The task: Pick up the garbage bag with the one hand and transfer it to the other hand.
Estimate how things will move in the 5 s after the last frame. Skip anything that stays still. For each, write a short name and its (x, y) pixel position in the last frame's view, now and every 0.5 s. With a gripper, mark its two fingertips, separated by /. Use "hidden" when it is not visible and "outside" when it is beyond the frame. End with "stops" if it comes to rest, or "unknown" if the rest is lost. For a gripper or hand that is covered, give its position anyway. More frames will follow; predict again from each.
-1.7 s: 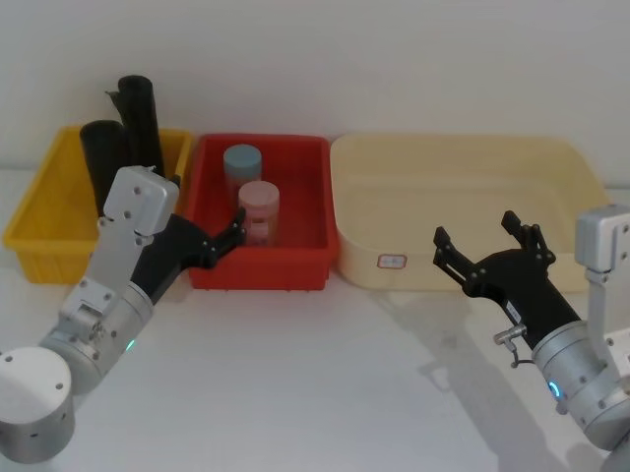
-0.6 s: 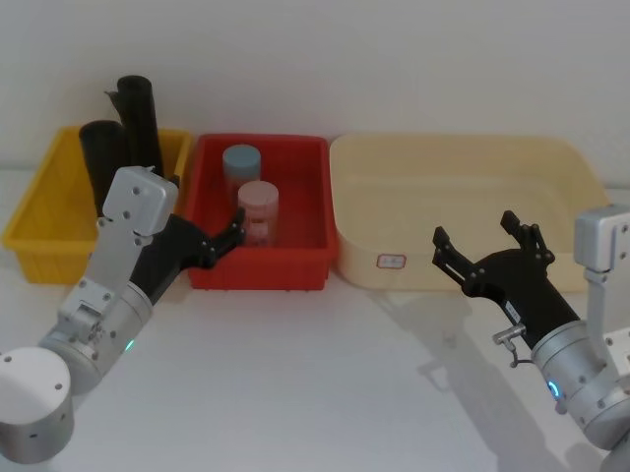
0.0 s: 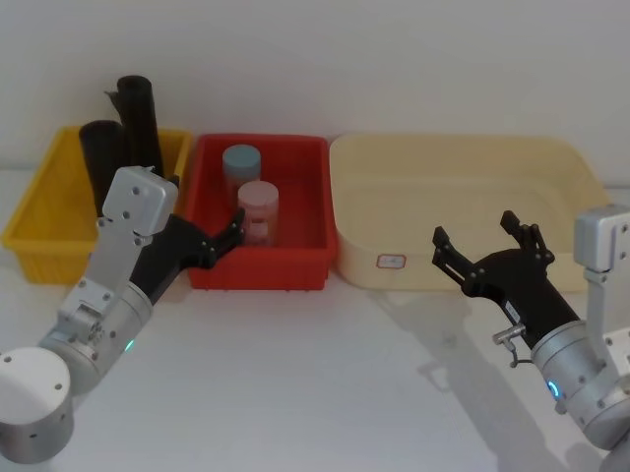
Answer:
robot's left gripper: (206, 174)/(267, 210) (205, 169)/(266, 204) (153, 170)/(218, 199) (91, 182)/(158, 204) (64, 167)/(131, 185) (58, 160)/(123, 178) (51, 171)/(115, 191) (59, 186)/(119, 210) (112, 183)/(167, 208) (134, 166)/(192, 190) (146, 166)/(209, 187)

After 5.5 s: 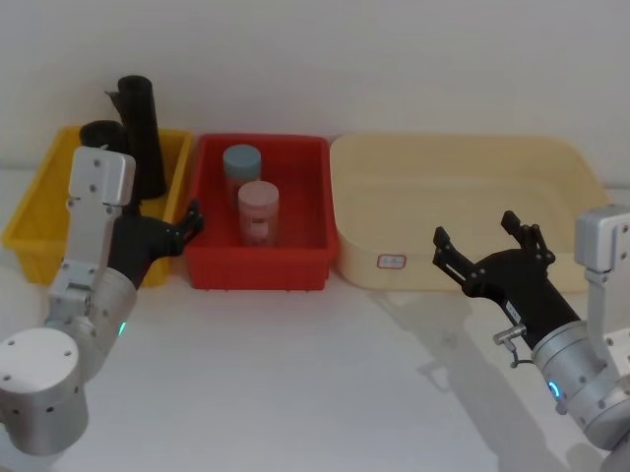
robot's left gripper: (151, 181)/(217, 198) (99, 178)/(168, 188) (62, 159)/(132, 168) (82, 153)/(147, 165) (90, 166)/(150, 176) (105, 166)/(163, 177) (116, 157)/(172, 168) (128, 155)/(167, 163) (135, 156)/(162, 161) stops
robot's right gripper: (451, 241)/(515, 226) (451, 241)/(515, 226) (451, 241)/(515, 226) (451, 241)/(515, 226) (451, 241)/(515, 226) (451, 241)/(515, 226) (451, 241)/(515, 226) (451, 241)/(515, 226) (448, 239)/(513, 223) (397, 218)/(458, 196) (328, 195)/(384, 167)

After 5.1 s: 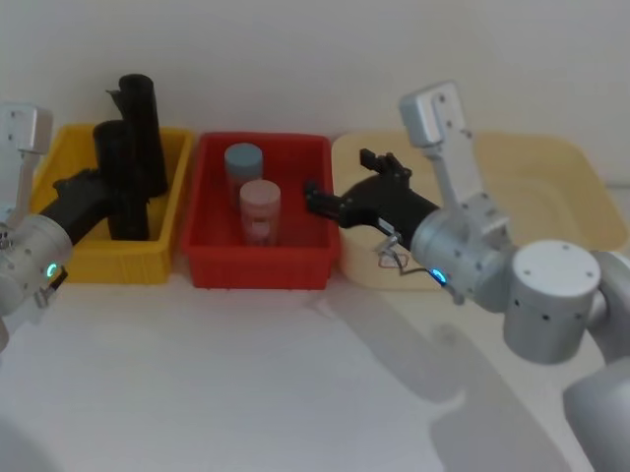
pink-lidded jar: (258, 213) (258, 213) (258, 213) (258, 213) (258, 213) (259, 212) (260, 211) (287, 191) (330, 158) (383, 129) (466, 118)
robot's right gripper: (317, 192)/(372, 164) (285, 189)/(338, 161) (272, 194)/(324, 171) (256, 207)/(307, 186) (244, 215)/(295, 195) (246, 212)/(291, 194) (252, 209)/(285, 195) (261, 199)/(296, 185) (303, 161)/(341, 147) (386, 121)/(430, 112) (466, 110)/(513, 108)

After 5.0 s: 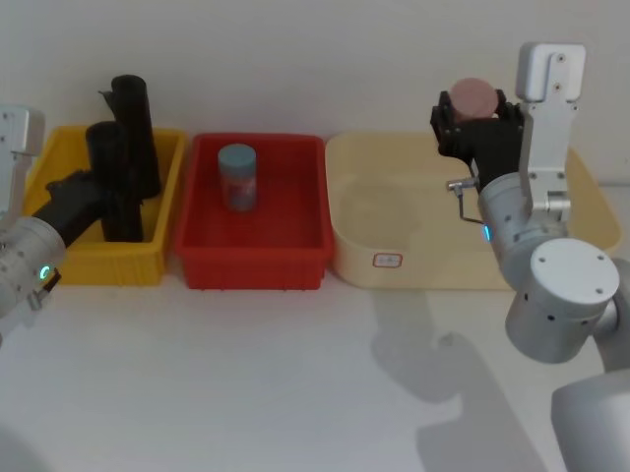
black garbage bag roll: (114, 182) (115, 179) (125, 157) (134, 134) (162, 77) (212, 54) (260, 43) (303, 47) (311, 56) (316, 62) (307, 65)
pink-lidded jar: (467, 118) (456, 124) (429, 154) (402, 185) stops
robot's left gripper: (137, 156)/(160, 161) (137, 156)/(160, 161) (138, 154)/(161, 159) (154, 111)/(177, 116) (181, 49)/(203, 55) (226, 17)/(246, 24) (289, 8)/(306, 16) (329, 14)/(344, 23) (336, 27)/(351, 35) (345, 30)/(359, 38) (335, 34)/(349, 43)
robot's right gripper: (464, 110)/(511, 108) (452, 114)/(496, 111) (425, 120)/(489, 113) (420, 121)/(484, 113) (421, 117)/(485, 108) (406, 106)/(468, 89) (371, 111)/(429, 86) (334, 125)/(387, 94) (318, 142)/(366, 104) (314, 149)/(360, 111) (320, 137)/(368, 101)

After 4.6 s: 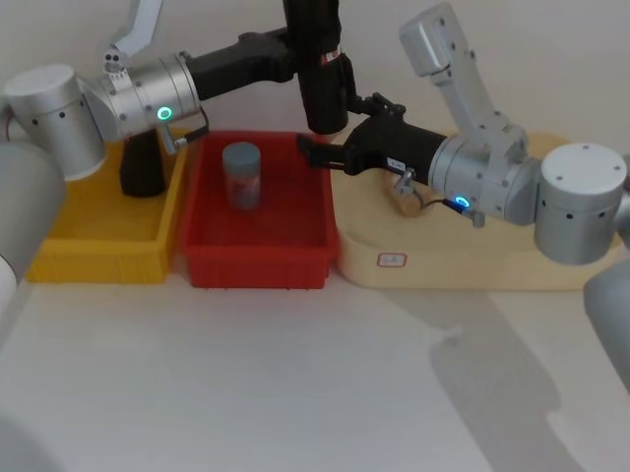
black garbage bag roll: (318, 63) (303, 66) (307, 70) (312, 71) (315, 69) (315, 66) (315, 64) (316, 63) (320, 63) (333, 56) (383, 34)
robot's left gripper: (345, 30)/(359, 39) (330, 36)/(345, 45) (334, 36)/(349, 45) (344, 38)/(359, 47) (349, 39)/(364, 48) (348, 39)/(364, 47) (349, 39)/(365, 47) (349, 39)/(365, 47) (344, 35)/(375, 51) (338, 33)/(378, 53) (338, 33)/(377, 53)
robot's right gripper: (314, 147)/(361, 110) (323, 133)/(370, 97) (316, 127)/(363, 92) (308, 124)/(355, 90) (299, 115)/(345, 83) (299, 107)/(334, 83) (302, 103)/(328, 85) (302, 103)/(327, 85) (302, 102)/(327, 85) (315, 95)/(341, 78) (364, 72)/(394, 59)

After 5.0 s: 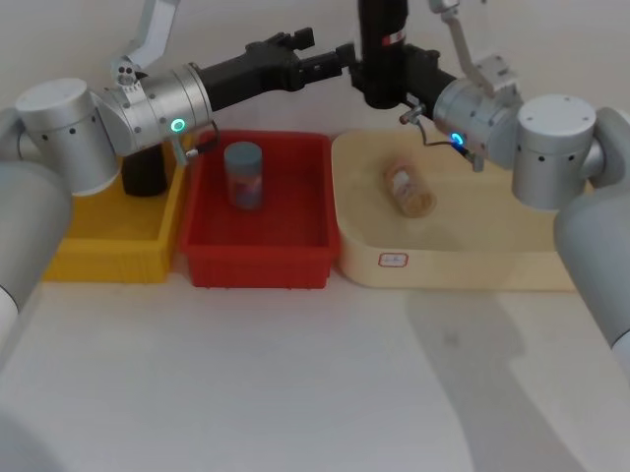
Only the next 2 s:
black garbage bag roll: (383, 34) (444, 43) (469, 142) (508, 198) (513, 202)
robot's right gripper: (364, 72)/(394, 59) (434, 59)/(465, 50) (455, 57)/(498, 47) (454, 59)/(514, 46) (456, 59)/(516, 46)

